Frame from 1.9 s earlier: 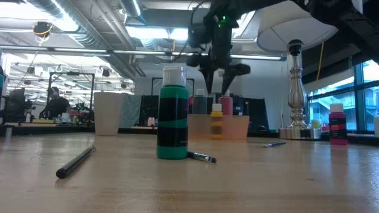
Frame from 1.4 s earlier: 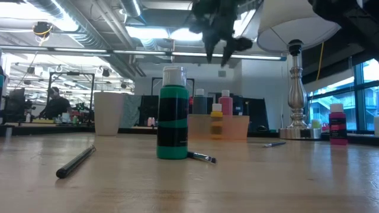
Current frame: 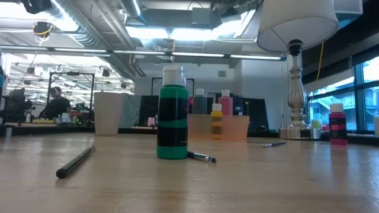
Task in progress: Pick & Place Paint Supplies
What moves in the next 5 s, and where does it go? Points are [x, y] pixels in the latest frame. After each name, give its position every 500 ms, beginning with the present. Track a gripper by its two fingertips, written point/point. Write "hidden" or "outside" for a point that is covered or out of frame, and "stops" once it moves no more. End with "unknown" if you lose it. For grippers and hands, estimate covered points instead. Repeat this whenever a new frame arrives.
robot's right gripper: outside outside outside outside outside/[219, 12] [287, 15]/[261, 26] [317, 51]/[287, 66] [291, 113]/[269, 115] [279, 131]/[259, 130] [286, 141]/[266, 140] [277, 142]/[258, 140]

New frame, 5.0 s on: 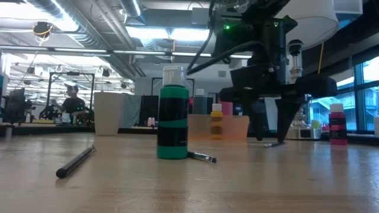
thin black paintbrush: [275, 144] [275, 144] [275, 144] [275, 144] [275, 144] [277, 144] [283, 137] [284, 122] [265, 69] [239, 15] hidden
robot's right gripper: [277, 142]/[258, 140] [274, 141]/[256, 140] [276, 148]/[258, 146] [277, 154]/[259, 151] [272, 153]/[260, 152] [264, 153]/[264, 153] [261, 145]/[261, 145] [264, 124]/[264, 124] [233, 64]/[233, 64] outside outside

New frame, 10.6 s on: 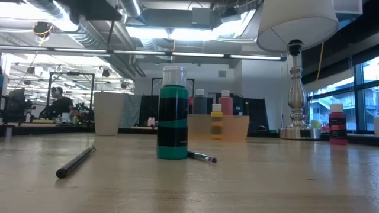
thin black paintbrush: [113, 22] [116, 37] [114, 53] [111, 63] [109, 75] [111, 77] hidden hidden hidden hidden hidden
robot's left gripper: [121, 18]/[121, 18] [126, 32]/[126, 32] [119, 50]/[120, 50] [118, 63]/[119, 62] [114, 70]/[115, 70] [117, 76]/[118, 76] [117, 68]/[121, 67] [119, 38]/[123, 36] [121, 1]/outside outside outside
robot's right gripper: outside outside outside outside outside outside outside outside outside outside outside/[272, 11]

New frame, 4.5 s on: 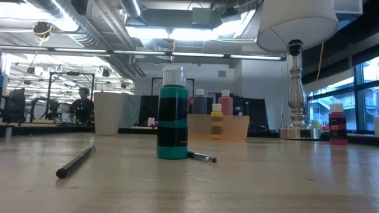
robot's left gripper: outside outside [108, 1]/outside [109, 4]/outside [108, 10]/outside [108, 11]/[106, 1] [108, 11]/[106, 0] [107, 11]/[104, 0] [105, 15]/[102, 5] [104, 19]/[101, 9] [102, 23]/[99, 14]
robot's right gripper: outside outside/[272, 11] [245, 6]/[264, 24] outside/[267, 13] [299, 22]/[319, 33] [304, 35]/[324, 44] [306, 35]/[324, 44] [302, 39]/[319, 46] [296, 44]/[313, 50] [312, 62]/[332, 64] [322, 72]/[344, 71]

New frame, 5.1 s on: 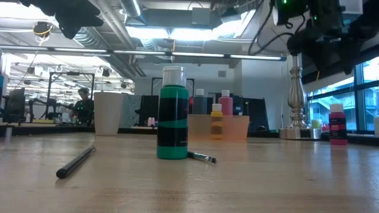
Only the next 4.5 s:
magenta paint bottle with black label: [338, 125] [338, 125] [338, 125] [338, 125] [338, 125] [337, 125] [336, 124] [328, 117] [299, 91] [261, 68]
robot's right gripper: [324, 77]/[347, 74] [332, 89]/[356, 83] [327, 95]/[351, 90] [325, 110]/[350, 106] [321, 123]/[346, 120] [321, 127]/[345, 125] [328, 129]/[340, 128] [321, 124]/[332, 124] [291, 96]/[300, 98] [251, 67]/[259, 72]

